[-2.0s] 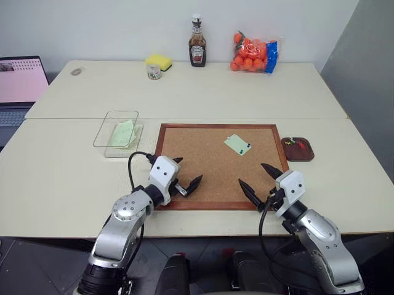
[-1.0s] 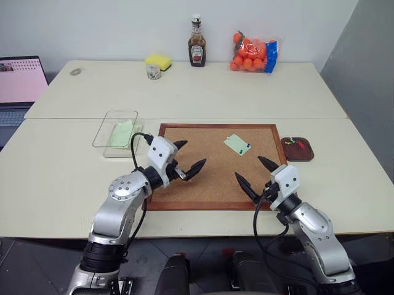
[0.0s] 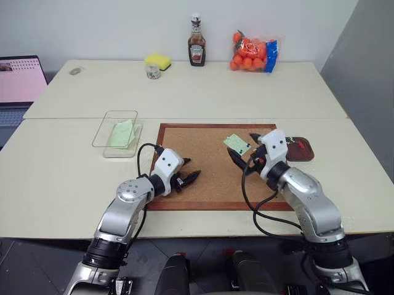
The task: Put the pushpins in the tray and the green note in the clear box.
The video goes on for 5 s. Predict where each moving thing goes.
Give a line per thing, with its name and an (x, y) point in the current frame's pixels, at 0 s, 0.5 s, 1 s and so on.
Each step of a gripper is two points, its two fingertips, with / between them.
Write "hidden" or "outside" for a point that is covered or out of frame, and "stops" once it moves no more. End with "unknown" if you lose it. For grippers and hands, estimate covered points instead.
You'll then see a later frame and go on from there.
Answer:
white pushpin: (228, 138) (228, 138) (228, 138) (228, 138) hidden hidden hidden hidden hidden hidden (297, 145)
left gripper: (191, 159)/(201, 170) (194, 164)/(199, 169) (196, 166)/(197, 168) (195, 167)/(196, 168) (195, 167)/(196, 169) (195, 168)/(196, 170) (196, 169)/(198, 171) stops
right gripper: (227, 147)/(249, 133) (221, 142)/(241, 131) (217, 139)/(233, 130) (223, 137)/(230, 133) (225, 135)/(228, 133) (221, 122)/(223, 120) (291, 132)/(293, 130) (296, 146)/(298, 144) (285, 144)/(298, 137) (267, 140)/(282, 133) (247, 143)/(260, 137)

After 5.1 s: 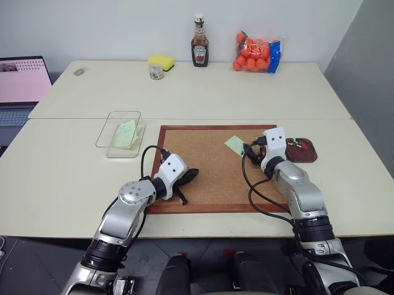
blue pushpin: (249, 146) hidden hidden hidden hidden hidden hidden (304, 157) stops
right gripper: (243, 144)/(255, 138) (246, 146)/(252, 142) (253, 147)/(255, 145) (277, 150)/(279, 148) (300, 152)/(302, 151) (298, 154)/(305, 149) (294, 153)/(308, 144) (241, 149)/(260, 141) (233, 151)/(248, 144) (237, 151)/(244, 148) (238, 144)/(240, 143)

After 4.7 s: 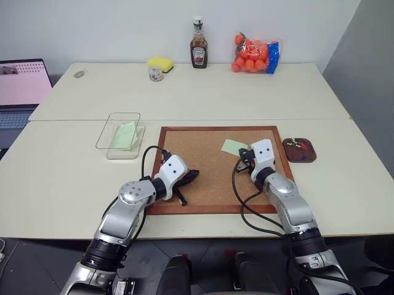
green paper note: (235, 147) (233, 139) (232, 133) (231, 132) (225, 128) (224, 128) (224, 130) (227, 134) (224, 136) (223, 134) (222, 133)
left gripper: (198, 170)/(199, 172) (198, 169)/(200, 171) (198, 162)/(202, 167) (201, 130)/(214, 147) (217, 121)/(227, 144) (222, 123)/(227, 134) (224, 128)/(227, 133) (225, 133)/(227, 135) (221, 134)/(222, 136) (219, 134)/(220, 136) (218, 133)/(219, 135)
right gripper: (239, 151)/(242, 149) (237, 140)/(239, 138) (234, 131)/(236, 129) (233, 129)/(235, 127) (227, 125)/(229, 123) (225, 123)/(227, 121) (226, 123)/(228, 121) (233, 115)/(235, 113) (264, 123)/(266, 121) (288, 140)/(290, 138) (285, 144)/(297, 138)

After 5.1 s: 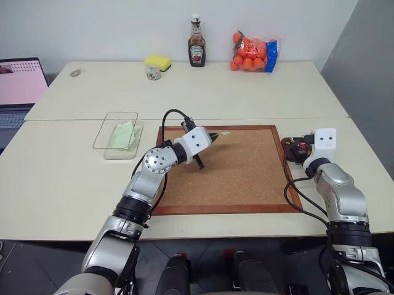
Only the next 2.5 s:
green paper note: (222, 133) (184, 109) (133, 116) (117, 127) hidden (122, 133)
left gripper: (217, 133)/(219, 135) (184, 109)/(186, 111) (133, 120)/(134, 121) (100, 122)/(114, 122) (118, 115)/(146, 118) (150, 112)/(179, 118)
right gripper: (284, 144)/(298, 138) (257, 132)/(277, 124) (203, 147)/(215, 130) (179, 155)/(187, 133) (190, 147)/(201, 127) (209, 139)/(225, 123)

